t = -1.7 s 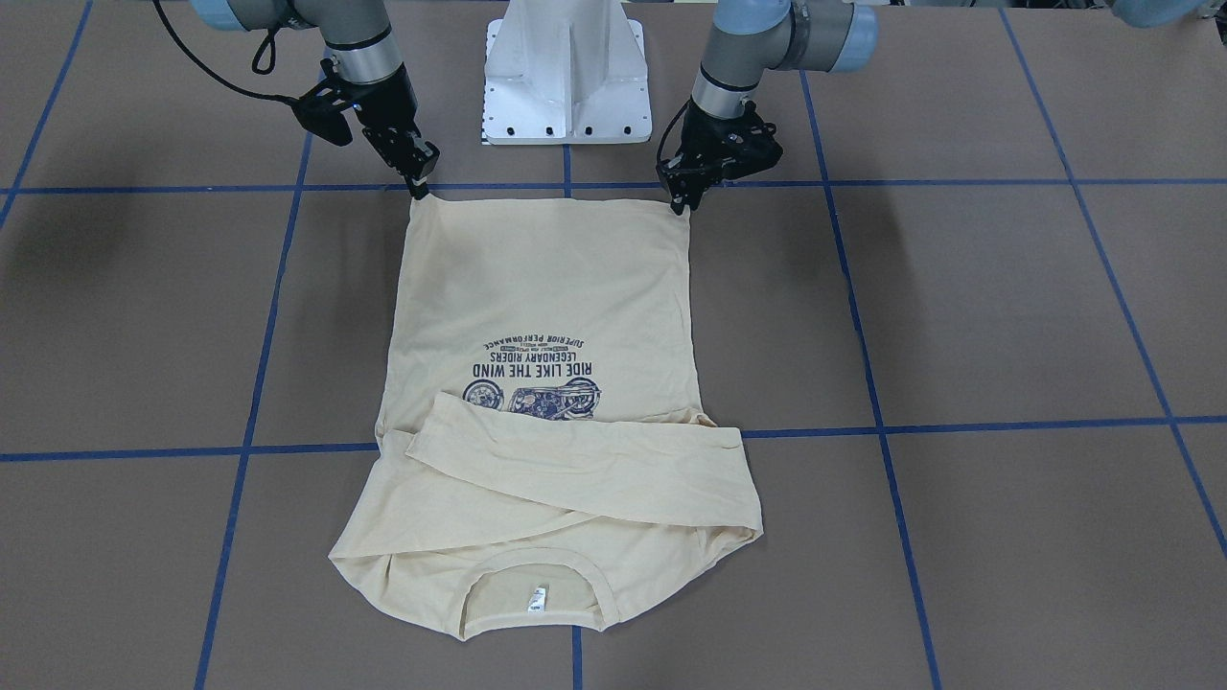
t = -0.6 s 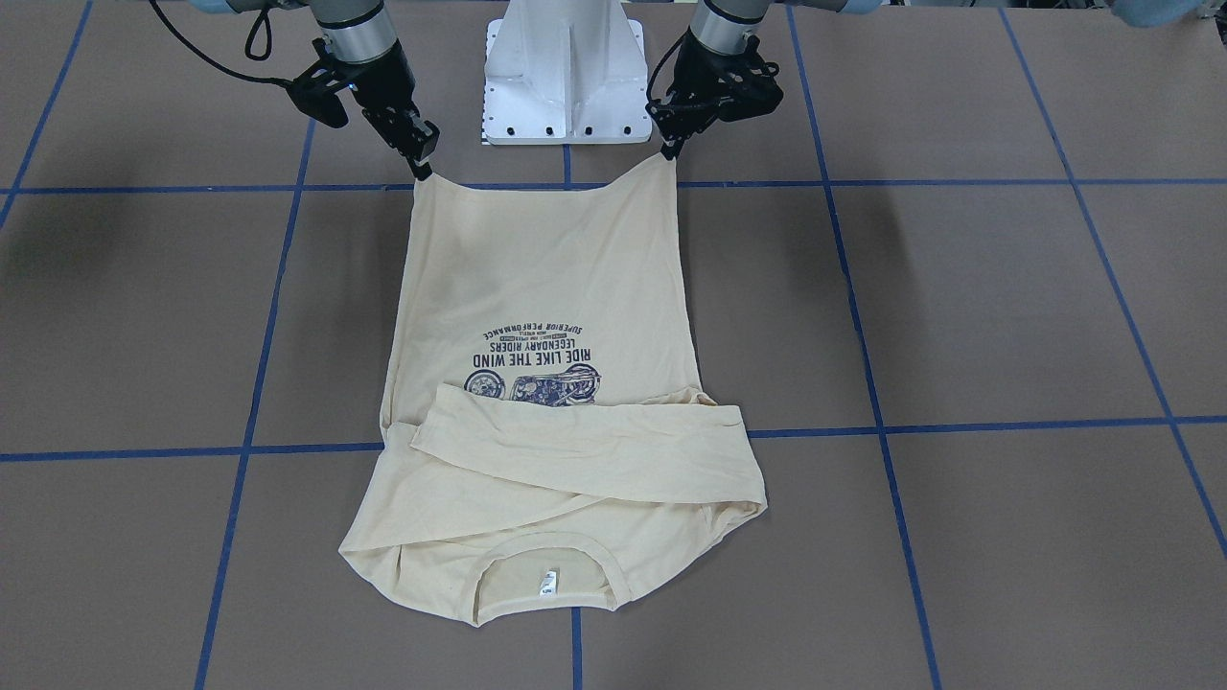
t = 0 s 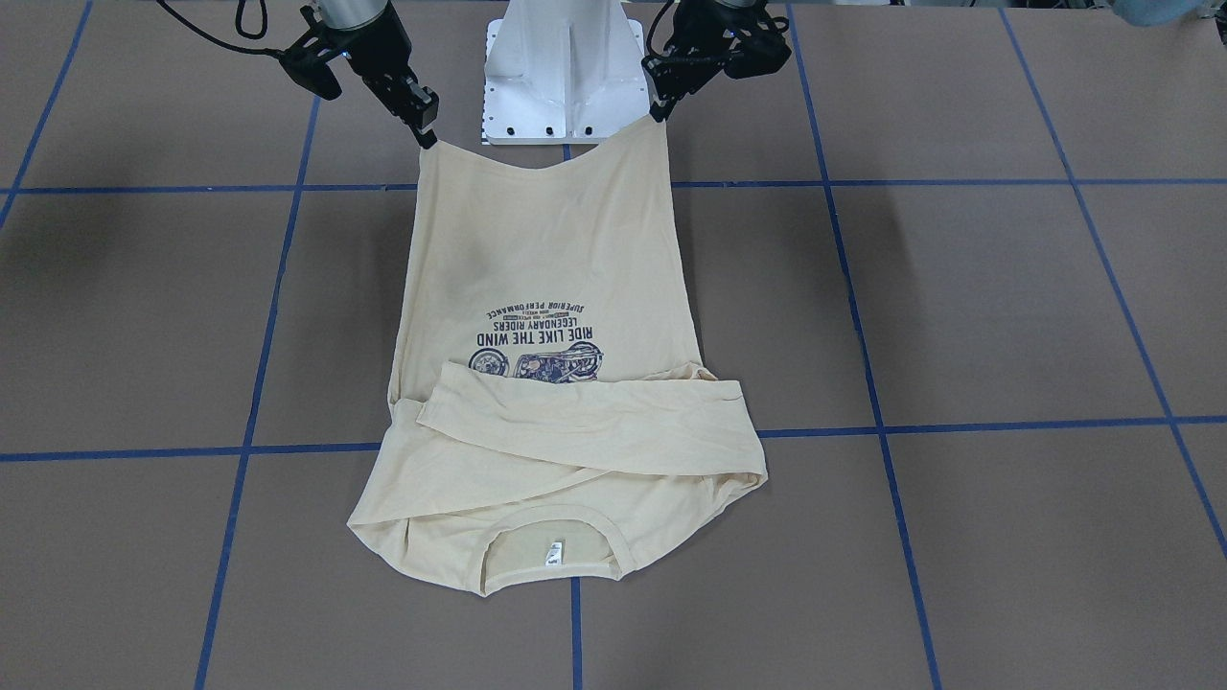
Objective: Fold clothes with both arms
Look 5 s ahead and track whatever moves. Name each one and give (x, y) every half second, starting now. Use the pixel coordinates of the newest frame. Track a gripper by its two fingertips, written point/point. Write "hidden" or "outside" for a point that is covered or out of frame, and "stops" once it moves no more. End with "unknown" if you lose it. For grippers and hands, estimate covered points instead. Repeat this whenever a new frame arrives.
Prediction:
cream long-sleeved printed shirt: (552, 374) (554, 383) (557, 393) (557, 406) (556, 422) (555, 436) (554, 451) stops
robot's left gripper: (656, 122)/(656, 122) (663, 116)/(662, 116) (690, 165)/(689, 165) (721, 211)/(720, 211) (742, 275)/(741, 275) (763, 362)/(762, 363) (771, 442)/(770, 442) (767, 477)/(766, 478) (764, 484)/(763, 485) (767, 492)/(764, 494) (805, 503)/(784, 516)
robot's right gripper: (430, 148)/(430, 148) (411, 155)/(411, 155) (381, 229)/(381, 229) (335, 311)/(335, 310) (327, 365)/(327, 365) (317, 432)/(316, 432) (325, 513)/(324, 512) (337, 545)/(337, 545) (349, 552)/(346, 547) (354, 558)/(347, 547) (378, 567)/(360, 542)

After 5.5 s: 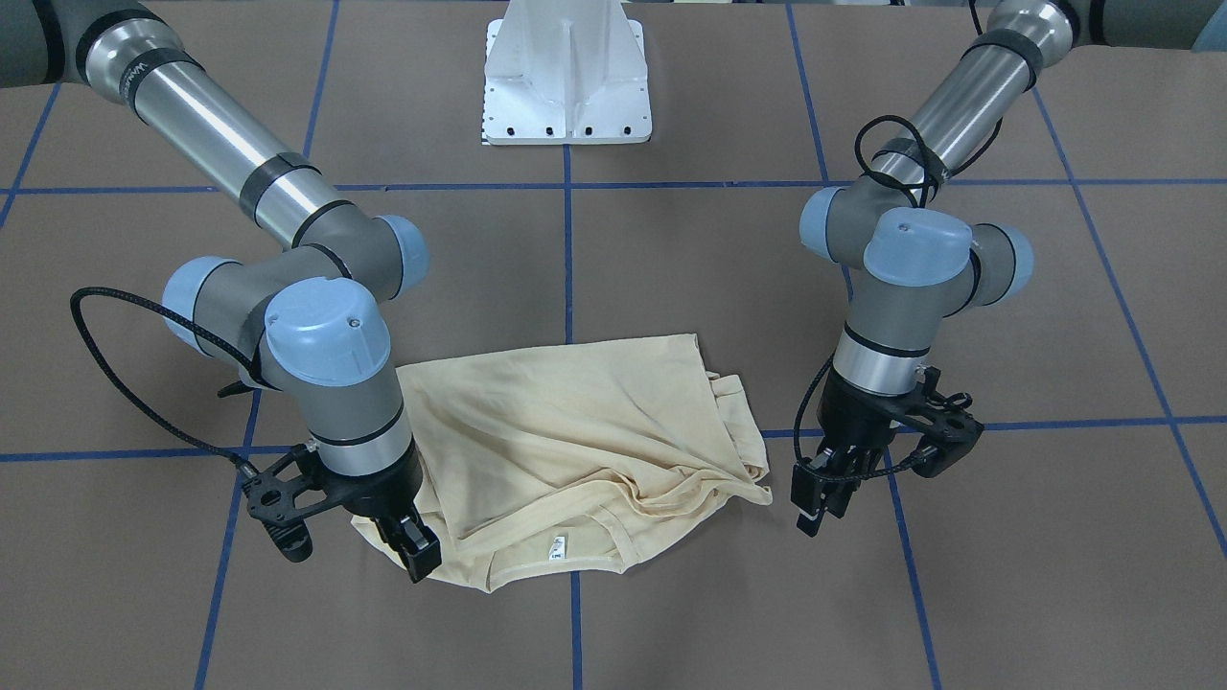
robot's right gripper: (421, 574)/(395, 540) (465, 572)/(437, 533) (476, 568)/(447, 529) (476, 565)/(449, 530) (473, 556)/(459, 538) (459, 545)/(459, 545) (411, 542)/(411, 542) (371, 548)/(371, 548) (363, 547)/(363, 547) (372, 553)/(372, 553) (384, 571)/(368, 545)

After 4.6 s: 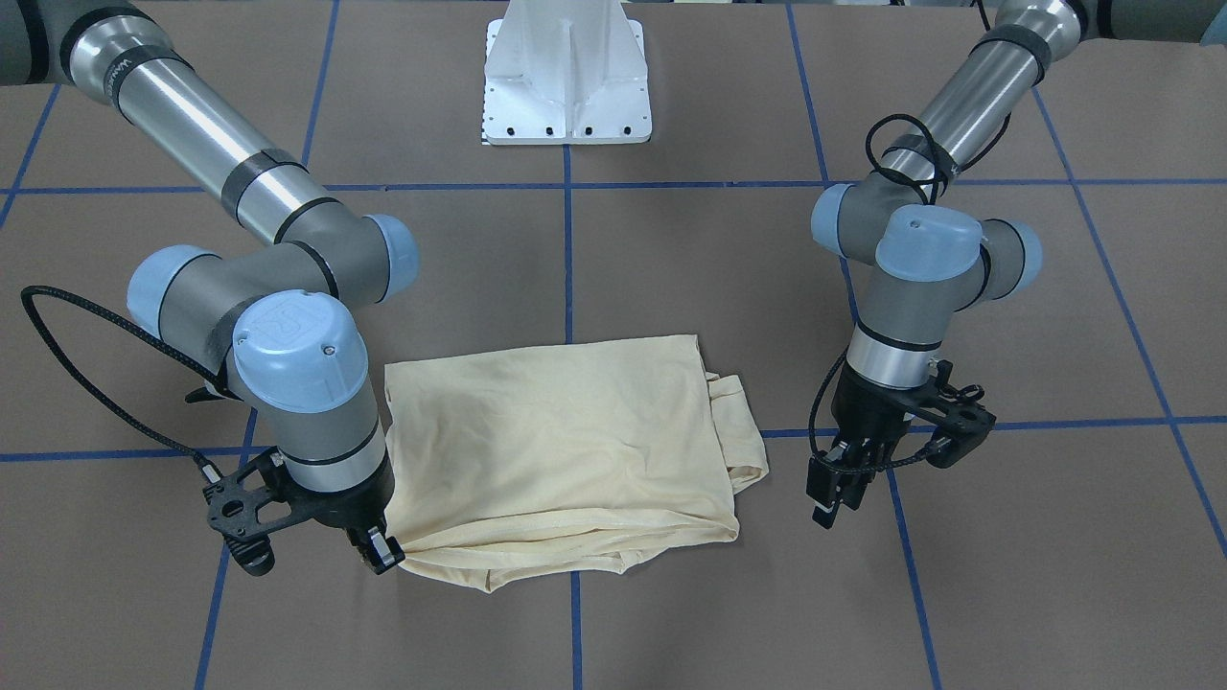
cream long-sleeved printed shirt: (558, 458) (557, 460) (556, 462) (556, 462) (556, 462) (556, 462) (556, 462) (544, 434) (525, 389) (506, 344) (500, 322)
robot's left gripper: (848, 507)/(822, 524) (850, 506)/(825, 524) (850, 506)/(825, 523) (850, 506)/(825, 524) (848, 506)/(823, 523) (851, 508)/(825, 525) (852, 509)/(827, 526) (853, 509)/(828, 526) (847, 506)/(822, 523) (794, 461)/(766, 471) (726, 373)/(692, 379)
robot's right gripper: (374, 556)/(373, 555) (390, 571)/(370, 539) (413, 479)/(393, 447) (403, 404)/(382, 375) (396, 387)/(376, 356) (406, 384)/(384, 352) (406, 387)/(386, 358) (398, 374)/(398, 373) (400, 320)/(399, 319) (433, 188)/(432, 187) (460, 143)/(445, 132)

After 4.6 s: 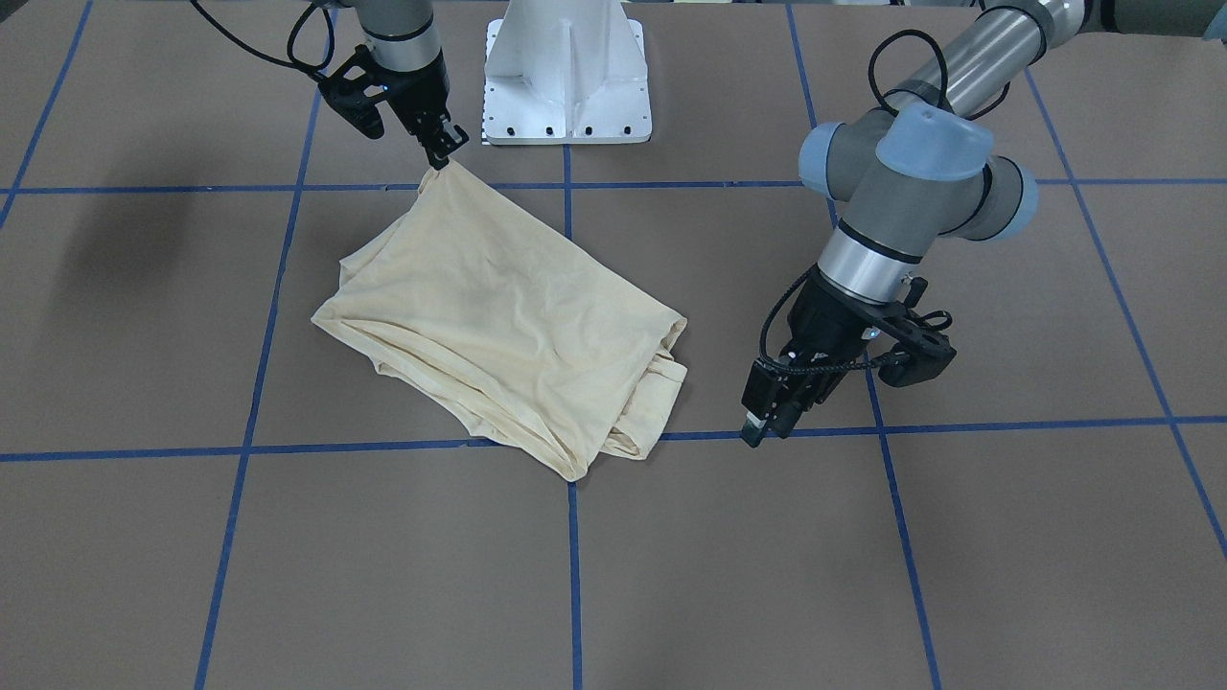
cream long-sleeved printed shirt: (500, 324) (500, 322) (499, 319) (498, 318) (498, 318) (498, 318) (498, 318) (519, 334) (580, 380) (616, 413) (633, 433)
robot's left gripper: (776, 436)/(748, 444) (716, 350)/(674, 357) (702, 304)/(651, 317) (695, 305)/(653, 316) (689, 310)/(655, 319) (688, 314)/(657, 322) (677, 318)/(665, 321) (681, 331)/(680, 332) (733, 433)/(731, 434) (765, 558)/(757, 559) (800, 549)/(753, 554)
robot's right gripper: (441, 166)/(440, 165) (467, 143)/(440, 124) (471, 165)/(425, 135) (463, 202)/(415, 172) (460, 213)/(412, 182) (456, 224)/(409, 192) (454, 227)/(407, 194) (450, 232)/(404, 199) (438, 248)/(391, 214) (477, 281)/(432, 251) (524, 294)/(489, 265)

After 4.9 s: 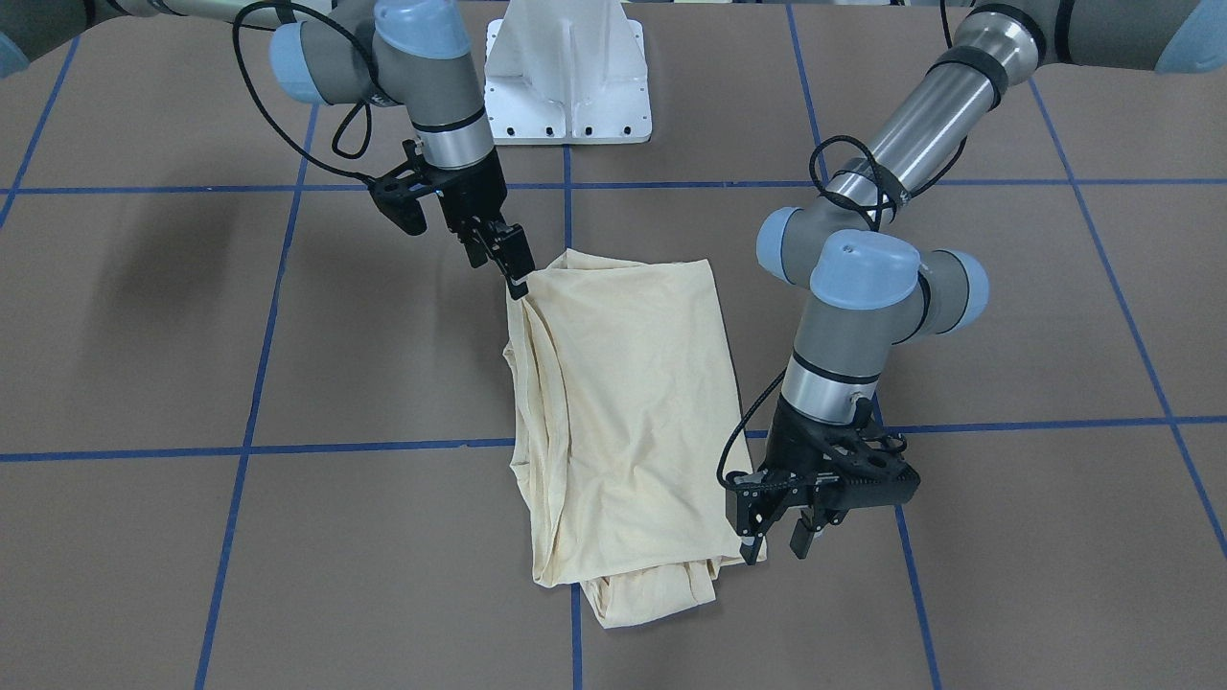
robot's left gripper: (795, 556)/(748, 561) (817, 525)/(772, 529) (817, 520)/(771, 523) (816, 519)/(769, 522) (813, 518)/(767, 521) (812, 515)/(765, 519) (819, 509)/(773, 512) (818, 507)/(772, 510) (817, 507)/(771, 510) (785, 439)/(746, 442) (707, 306)/(677, 312)
robot's right gripper: (519, 296)/(481, 267) (534, 287)/(512, 255) (554, 301)/(539, 272) (551, 300)/(537, 271) (548, 296)/(533, 268) (546, 289)/(541, 279) stops

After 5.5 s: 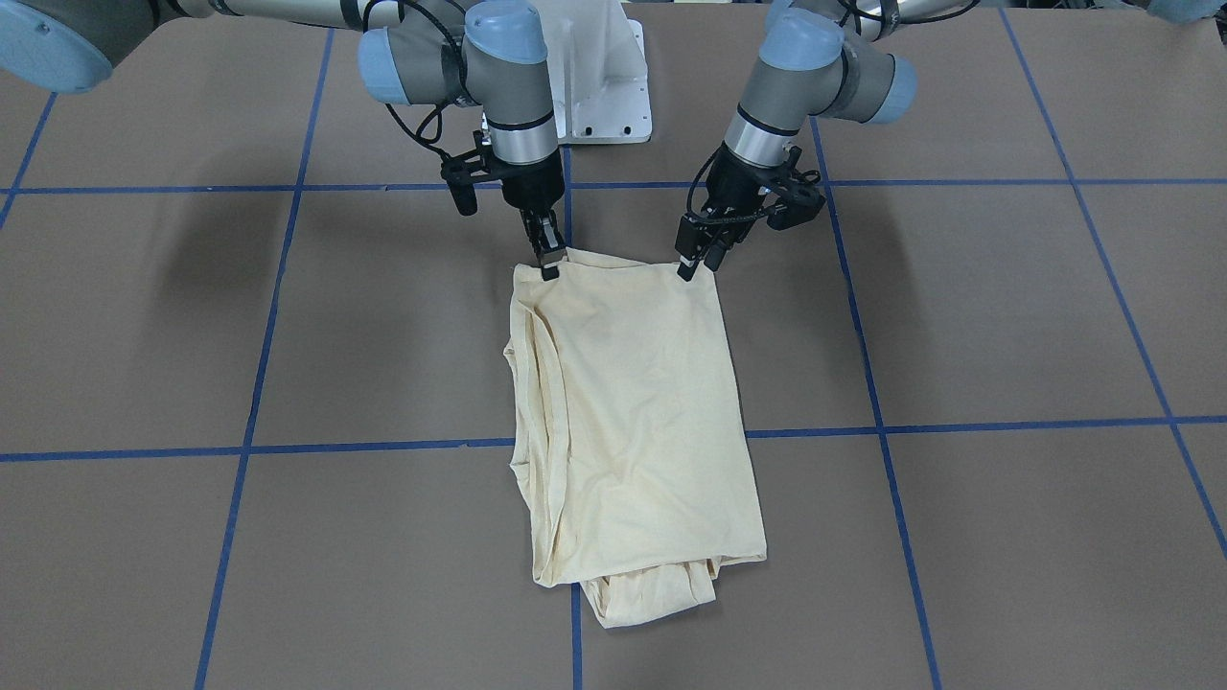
cream long-sleeved printed shirt: (633, 433) (633, 433) (633, 433) (633, 433) (633, 433) (633, 433) (633, 433) (632, 431) (619, 394) (606, 357) (594, 326)
robot's left gripper: (706, 271)/(682, 280) (717, 264)/(693, 274) (713, 261)/(690, 271) (711, 259)/(688, 270) (709, 259)/(688, 269) (709, 261)/(690, 270) (708, 263)/(690, 271) (699, 267)/(699, 267) (689, 246)/(689, 247) (674, 192)/(673, 192) (669, 174)/(669, 174)
robot's right gripper: (550, 279)/(550, 278) (550, 279)/(549, 278) (550, 279)/(549, 278) (549, 280)/(548, 279) (548, 280)/(547, 279) (548, 280)/(548, 279) (549, 280)/(548, 279) (548, 280)/(548, 279) (544, 275)/(544, 274) (521, 226)/(521, 225) (501, 198)/(501, 197)

